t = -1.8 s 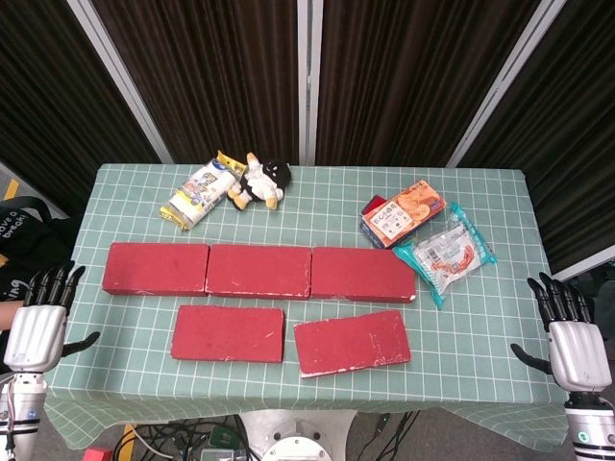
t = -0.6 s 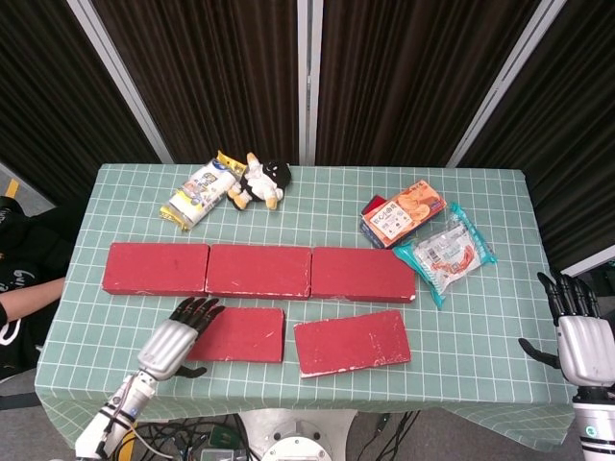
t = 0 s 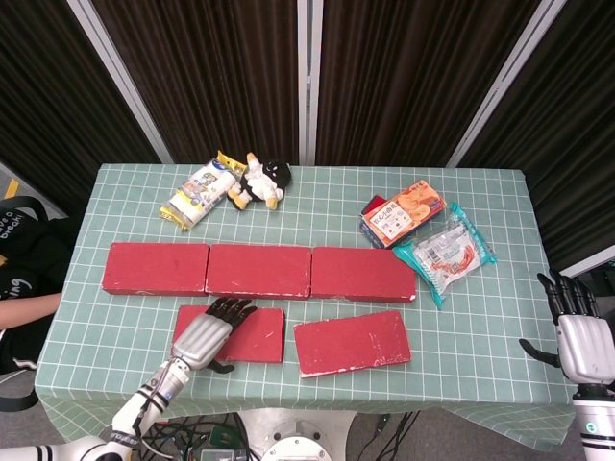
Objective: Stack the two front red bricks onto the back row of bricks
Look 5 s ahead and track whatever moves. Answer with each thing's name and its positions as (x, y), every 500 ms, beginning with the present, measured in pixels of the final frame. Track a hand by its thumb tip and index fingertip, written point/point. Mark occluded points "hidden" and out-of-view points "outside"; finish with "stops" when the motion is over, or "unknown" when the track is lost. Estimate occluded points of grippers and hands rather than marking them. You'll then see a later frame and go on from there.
red brick: (229, 333) (229, 333) (229, 332) (228, 335) (218, 325) (210, 289) (209, 265) (208, 266) (205, 265) stops
left robot hand: (233, 368)/(256, 307) (235, 363)/(257, 304) (236, 362)/(257, 304) (236, 365)/(256, 306) (226, 356)/(247, 296) (218, 320)/(238, 260) (215, 293)/(237, 237) (212, 292)/(237, 239) (210, 291)/(234, 238) stops
right robot hand: (521, 340)/(538, 275) (523, 339)/(542, 274) (524, 339)/(542, 274) (523, 339)/(542, 275) (525, 338)/(546, 273) (528, 336)/(549, 271) stops

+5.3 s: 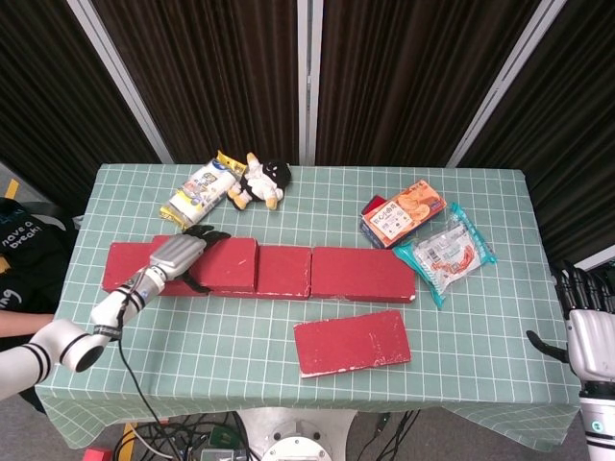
left robot hand: (209, 290)/(231, 236) (210, 291)/(231, 236) (209, 291)/(232, 236) (209, 292)/(230, 237) (208, 293)/(230, 236) (207, 293)/(230, 237) (186, 299)/(206, 238) (131, 317)/(131, 250) (97, 345)/(79, 280) (90, 353)/(72, 288) (86, 353)/(66, 290)
right robot hand: (528, 332)/(552, 267) (526, 332)/(549, 266) (525, 332)/(548, 266) (524, 332)/(546, 266) (525, 332)/(547, 265) (525, 331)/(549, 266) (525, 331)/(547, 265) (497, 336)/(499, 267) (426, 370)/(397, 307) (387, 378)/(353, 319) (374, 374)/(342, 317)

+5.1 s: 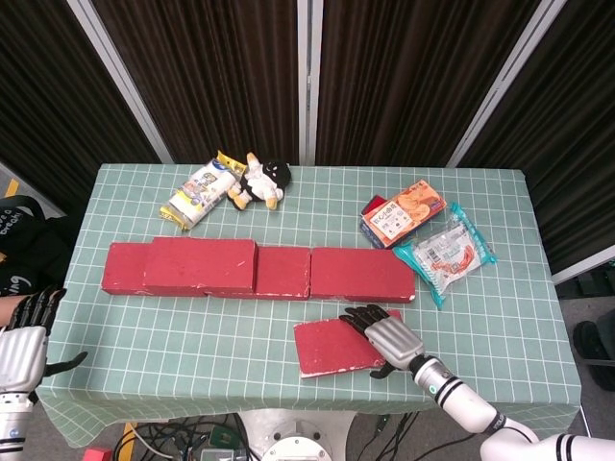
red brick with chipped edges: (352, 343) (352, 343) (351, 342) (349, 325) (340, 286) (330, 263) (323, 264) (319, 265) (316, 266) stops
left robot hand: (86, 353)/(65, 290) (83, 353)/(63, 289) (82, 352)/(61, 288) (82, 351)/(60, 287) (85, 352)/(65, 288) (90, 356)/(74, 291) (93, 359)/(78, 294) (97, 362)/(85, 297) stops
right robot hand: (371, 374)/(339, 317) (365, 373)/(334, 315) (361, 371)/(334, 314) (360, 354)/(334, 294) (351, 315)/(325, 253) (338, 291)/(317, 231) (330, 291)/(310, 233) (325, 291)/(306, 234) (321, 291)/(303, 235) stops

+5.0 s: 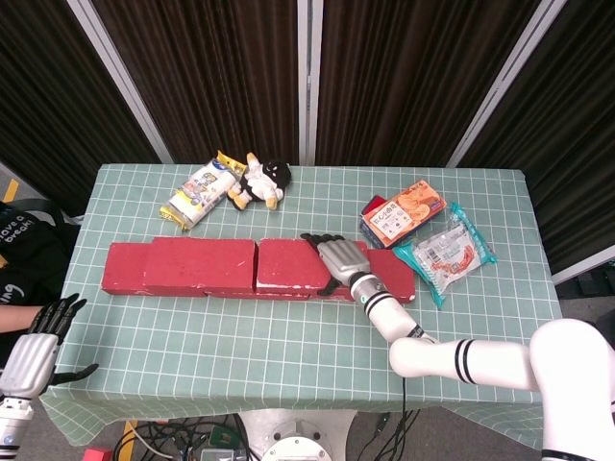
left robot hand: (97, 366)/(86, 301) (97, 366)/(85, 301) (96, 366)/(83, 301) (95, 367)/(83, 302) (95, 367)/(82, 302) (94, 368)/(81, 303) (94, 368)/(81, 303) (94, 366)/(81, 301) (96, 362)/(84, 296) (97, 354)/(84, 289) (91, 351)/(77, 285)
right robot hand: (318, 292)/(301, 235) (316, 293)/(298, 237) (313, 293)/(297, 237) (312, 293)/(296, 237) (312, 293)/(295, 237) (311, 293)/(293, 237) (310, 293)/(292, 236) (315, 291)/(297, 232) (363, 296)/(349, 231) (460, 323)/(459, 255) (507, 352)/(517, 285)

